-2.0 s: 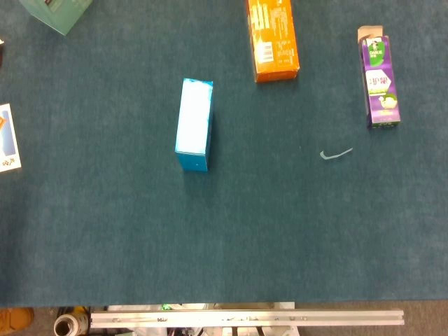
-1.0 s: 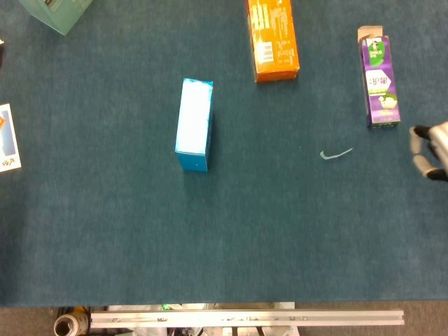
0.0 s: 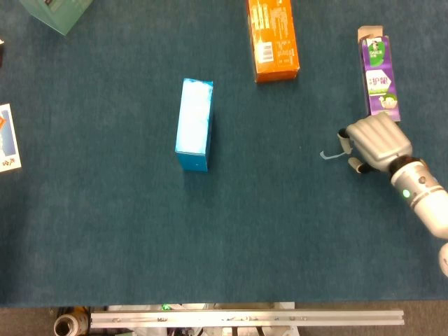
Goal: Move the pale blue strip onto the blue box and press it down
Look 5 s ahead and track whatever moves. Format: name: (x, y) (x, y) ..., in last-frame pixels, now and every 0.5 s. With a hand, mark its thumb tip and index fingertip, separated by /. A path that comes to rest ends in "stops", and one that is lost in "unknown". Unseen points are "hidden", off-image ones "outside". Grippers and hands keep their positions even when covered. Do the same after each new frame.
pale blue strip: (335, 155) (335, 155) (335, 155) (333, 152) (313, 139) (269, 122) (229, 113) (208, 107) (196, 108) (191, 110) (189, 111)
right robot hand: (350, 160)/(349, 153) (341, 158)/(340, 150) (340, 157)/(338, 150) (340, 153)/(338, 149) (319, 138)/(318, 135) (276, 120)/(275, 117) (237, 110)/(234, 107) (217, 103)/(214, 101) (202, 105)/(200, 103) (196, 108)/(194, 106) (193, 108)/(190, 103)

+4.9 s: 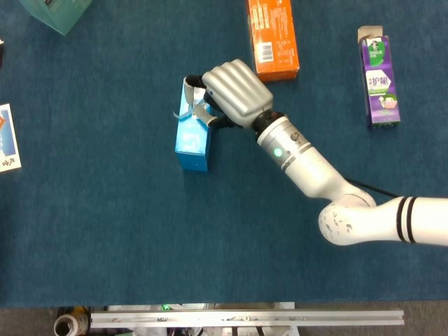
pale blue strip: (189, 111) (189, 111) (189, 112) (191, 114) (195, 117) stops
left robot hand: outside outside outside outside outside outside (46, 153)/(70, 116) (83, 146)/(110, 118) (116, 144)/(144, 122) (134, 137)/(161, 117) (143, 139)/(170, 119)
right robot hand: (195, 108)/(191, 104) (185, 108)/(185, 98) (184, 112)/(186, 105) (190, 118)/(191, 111) (196, 117)/(196, 109) (235, 86)/(226, 76) (313, 60)/(302, 50) (365, 50)/(353, 40) (386, 47)/(374, 36) (399, 46)/(387, 35) (409, 44)/(398, 33)

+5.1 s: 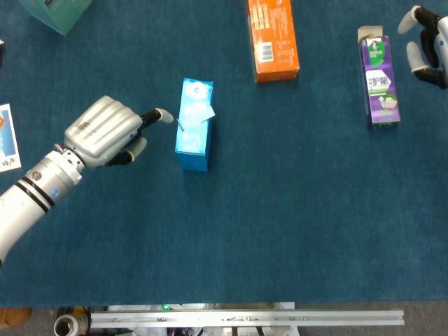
pale blue strip: (196, 118) (196, 118) (197, 118) (197, 120) (197, 120) (197, 120) (197, 120) (193, 123) (191, 125) (190, 126) (189, 129)
left robot hand: (144, 139)/(171, 120) (145, 138)/(172, 119) (150, 141)/(177, 123) (152, 146)/(181, 128) (152, 146)/(181, 127) (159, 147)/(189, 127) (163, 148)/(193, 128) (162, 154)/(191, 135) (160, 158)/(190, 138) (159, 160)/(189, 140) (154, 161)/(184, 141)
right robot hand: (411, 43)/(400, 32) (417, 43)/(406, 32) (422, 43)/(412, 32) (427, 42)/(416, 30) (430, 42)/(418, 31) (436, 43)/(425, 32) (443, 43)/(432, 32) (445, 44)/(434, 32) (445, 44)/(435, 31) (447, 44)/(438, 31) (447, 44)/(439, 31)

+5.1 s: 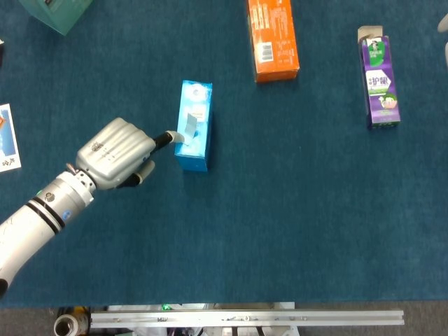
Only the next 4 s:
left robot hand: (153, 162)/(183, 141) (156, 163)/(186, 142) (160, 164)/(190, 143) (163, 163)/(194, 143) (167, 158)/(196, 139) (157, 153)/(186, 132) (125, 145)/(152, 118) (54, 136)/(71, 98) outside

